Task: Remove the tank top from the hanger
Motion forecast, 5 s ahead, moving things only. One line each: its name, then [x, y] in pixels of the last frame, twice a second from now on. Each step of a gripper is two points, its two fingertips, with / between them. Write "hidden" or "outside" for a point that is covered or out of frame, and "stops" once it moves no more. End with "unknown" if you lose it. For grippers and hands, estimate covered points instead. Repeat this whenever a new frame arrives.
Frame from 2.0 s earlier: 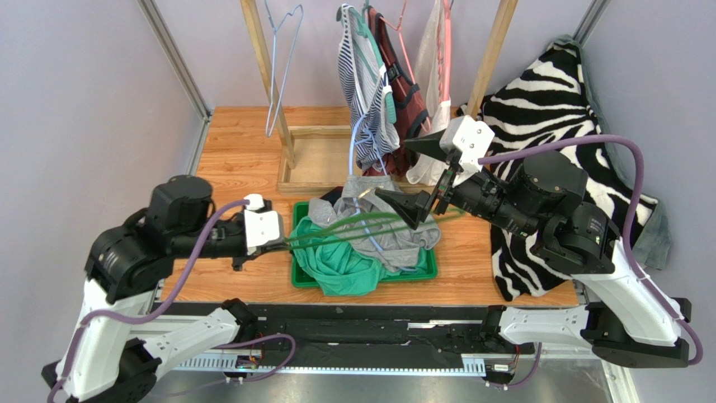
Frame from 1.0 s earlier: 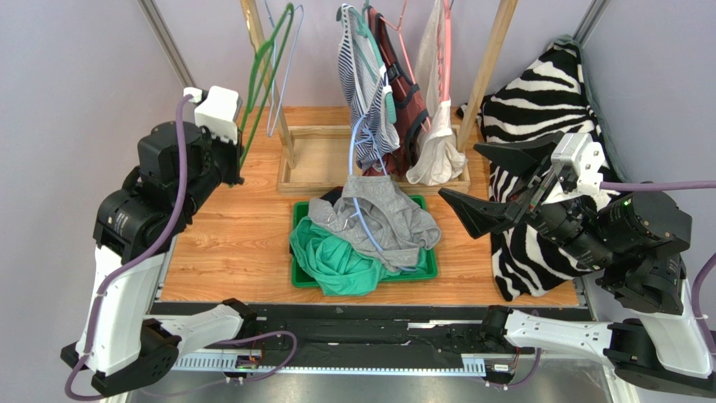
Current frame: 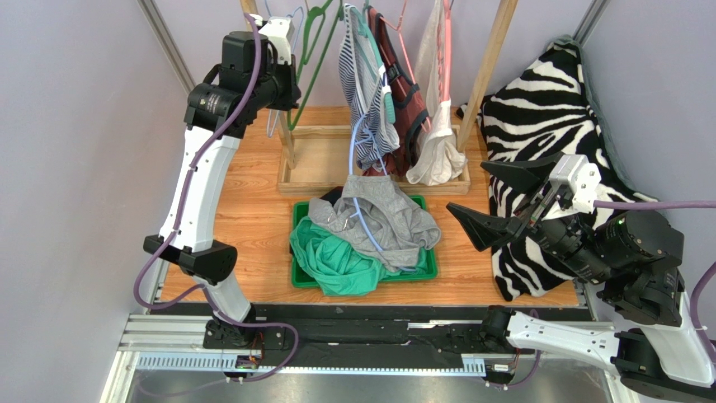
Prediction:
green hanger: [314, 50] [308, 43] [285, 61] [292, 61] [288, 56] [287, 63] [290, 62] [294, 61] stops
thick light blue hanger: [367, 188] [367, 188] [367, 188] [367, 188] [367, 188] [367, 187] [367, 182] [376, 154] [369, 157] [362, 198] [362, 238]
grey tank top: [377, 222] [377, 222] [377, 222] [377, 222] [377, 222] [376, 222] [372, 222] [367, 217] [370, 220] [370, 229] [371, 238]
robot's left gripper: [298, 92]/[298, 92] [293, 90]/[293, 90] [264, 91]/[280, 94] [254, 100]/[292, 107] [248, 109]/[288, 116] [255, 125]/[293, 137] [253, 127]/[290, 141] [249, 131]/[287, 145] [242, 129]/[279, 158] [254, 135]/[277, 188] [296, 173]/[295, 230]
robot's right gripper: [446, 203]/[476, 166] [443, 204]/[476, 172] [412, 207]/[445, 188] [368, 231]/[391, 206] [358, 238]/[376, 221] [361, 226]/[372, 217] [367, 226]/[367, 226] [374, 209]/[374, 209] [382, 159]/[382, 159] [378, 237]/[378, 237] [377, 264]/[377, 264]

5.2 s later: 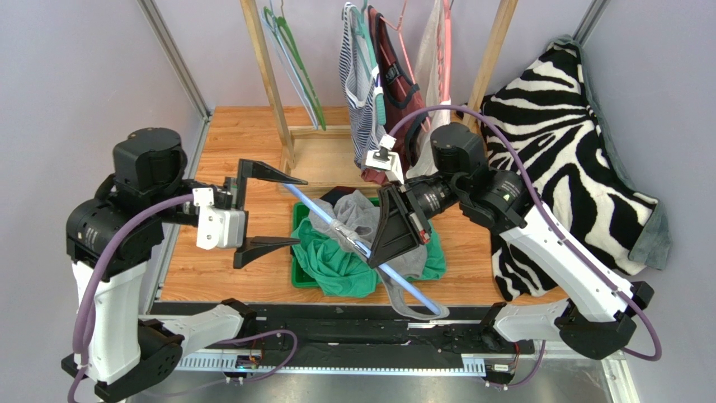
thick light blue hanger: [362, 247] [347, 233] [348, 224] [334, 213] [344, 216] [346, 215] [366, 194] [381, 163] [385, 161] [406, 175] [456, 213]
grey tank top: [371, 240] [370, 238] [369, 236] [366, 236] [365, 234] [365, 234] [367, 227] [370, 214] [369, 212] [364, 201] [344, 185]
robot's left gripper: [308, 183]/[302, 239] [325, 194]/[321, 214] [316, 213]/[315, 218] [309, 180]/[310, 185] [320, 196]/[321, 201] [319, 197]/[319, 203] [312, 139]/[326, 186] [341, 156]/[350, 196] [366, 164]/[366, 164] [342, 117]/[342, 117] [326, 94]/[326, 94]
robot's right gripper: [370, 264]/[370, 264] [362, 260]/[362, 260] [375, 189]/[375, 184] [419, 193]/[434, 169] [413, 201]/[426, 170] [402, 222]/[404, 207] [415, 208]/[416, 206] [420, 184]/[421, 182] [421, 180]/[422, 178] [444, 201]/[445, 199] [517, 260]/[518, 257]

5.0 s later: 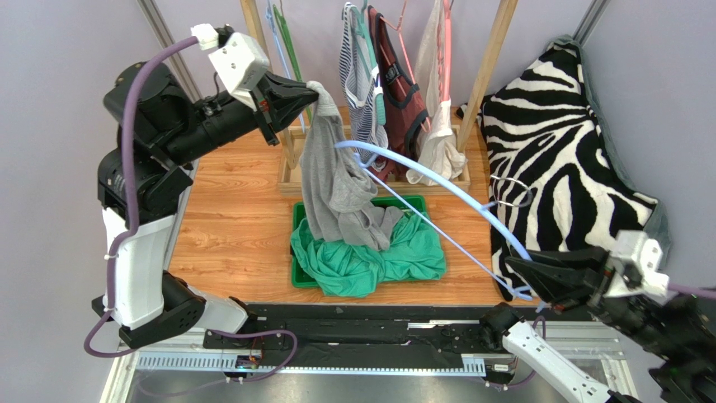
thick light blue hanger: [450, 213] [466, 189] [458, 160] [421, 141] [387, 113] [361, 89] [346, 78] [340, 67] [337, 60] [331, 58] [318, 58]
grey tank top: [342, 182] [354, 211] [360, 233] [360, 229] [358, 229] [354, 227] stops
robot's left gripper: [320, 90]/[320, 90] [354, 158]/[354, 158] [349, 234]/[349, 236] [340, 235]/[345, 264] [348, 224]/[353, 256] [331, 188]/[338, 233] [241, 148]/[268, 199] [230, 149]/[259, 197] [226, 154]/[256, 202] [230, 153]/[259, 200] [233, 153]/[261, 200]
robot's right gripper: [506, 254]/[508, 252] [550, 244]/[552, 242] [491, 197]/[493, 196] [459, 170]/[461, 169] [411, 135]/[413, 135] [389, 102]/[391, 101] [354, 95]/[356, 95] [338, 75]/[340, 75] [344, 59]/[347, 58] [334, 63]/[336, 62] [317, 64]/[319, 64]

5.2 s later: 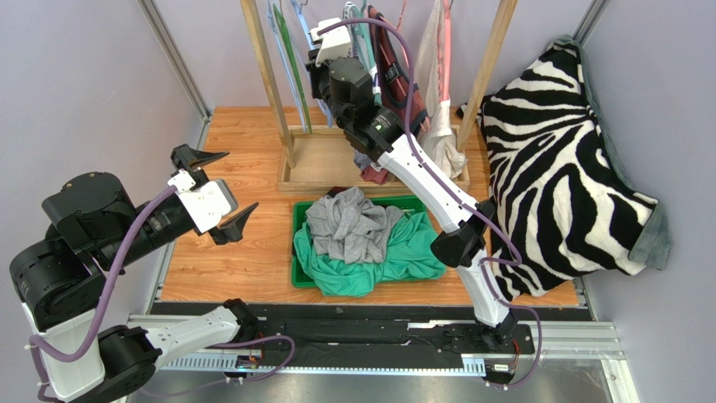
thick light blue hanger: [313, 58] [314, 111] [322, 136] [322, 137] [322, 137] [322, 137] [322, 137] [321, 137] [318, 146] [334, 144] [326, 127]
striped tank top: [364, 92] [364, 92] [364, 92] [364, 92] [369, 84] [371, 78] [369, 78] [369, 78] [364, 84] stops
teal hanger: [368, 59] [368, 59] [368, 59] [368, 59] [375, 52] [378, 49] [373, 51] [373, 52] [369, 58] stops
robot's right gripper: [313, 64]/[316, 64] [310, 75]/[310, 75] [327, 101]/[340, 99] [323, 141]/[341, 139] [353, 138]/[371, 140] [342, 156]/[359, 157] [345, 160]/[359, 160] [350, 161]/[350, 161] [338, 172]/[339, 172] [362, 148]/[362, 147] [346, 140]/[346, 139]

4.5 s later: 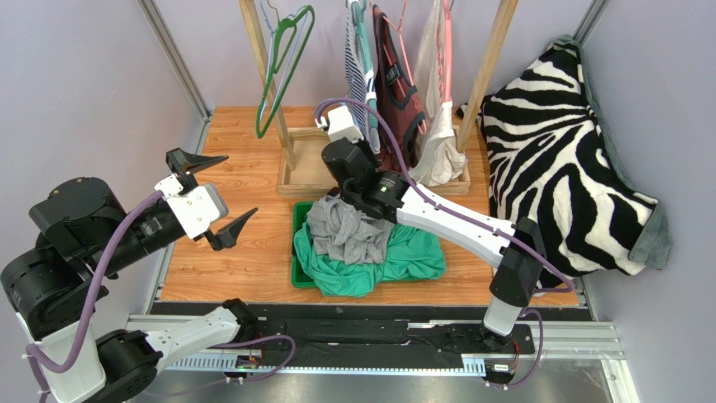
thick light blue hanger: [336, 143] [325, 125] [327, 100] [332, 67] [325, 51] [313, 58] [310, 61] [313, 62] [312, 63] [305, 65] [305, 65]
robot's left gripper: [232, 157]/[260, 205] [224, 159]/[254, 208] [218, 161]/[250, 209] [214, 162]/[247, 210] [212, 164]/[245, 212] [212, 164]/[245, 211] [214, 163]/[247, 211] [219, 163]/[251, 211] [225, 163]/[255, 211] [227, 163]/[257, 210] [231, 161]/[261, 207]
robot's right gripper: [363, 145]/[363, 145] [344, 140]/[345, 140] [352, 124]/[353, 124] [356, 88]/[357, 88] [350, 81]/[350, 81] [333, 85]/[334, 85] [323, 102]/[341, 95] [392, 30]/[415, 30] [359, 65]/[379, 64] [360, 78]/[375, 78] [364, 84]/[368, 84]

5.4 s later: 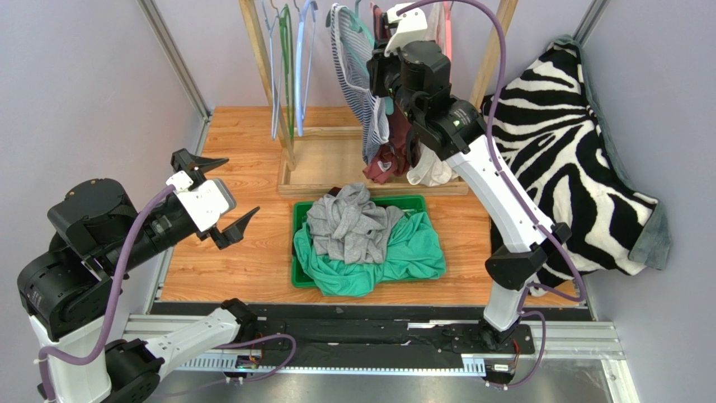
green hanger: [286, 67] [281, 80] [277, 104] [277, 101] [278, 81] [304, 87] [294, 86] [285, 85] [277, 84] [290, 89] [282, 85]
thick light blue hanger: [302, 65] [299, 74] [290, 96] [289, 97] [299, 81] [313, 83] [311, 82] [309, 81] [308, 81] [307, 83] [302, 83]
striped tank top: [361, 83] [368, 96] [380, 113] [379, 115] [363, 106] [339, 103] [342, 99] [345, 95] [348, 92] [356, 93] [365, 121]
teal hanger: [364, 54] [374, 66] [392, 86] [388, 84] [365, 69] [336, 64] [344, 62] [351, 60] [359, 59] [370, 69] [367, 98]
wooden clothes rack: [376, 87] [376, 95] [378, 106] stops
robot's left gripper: [232, 159]/[262, 204] [234, 159]/[263, 204] [235, 160]/[265, 204] [246, 155]/[274, 197] [245, 152]/[274, 194] [242, 152]/[272, 194] [239, 153]/[270, 195] stops
robot's right gripper: [372, 62]/[376, 62] [377, 87]/[382, 86] [410, 99]/[414, 98] [408, 113]/[412, 112] [370, 84]/[375, 83] [339, 93]/[351, 89] [344, 89]/[347, 88] [350, 83]/[353, 82] [357, 79]/[360, 79] [367, 95]/[370, 94] [392, 139]/[395, 137]

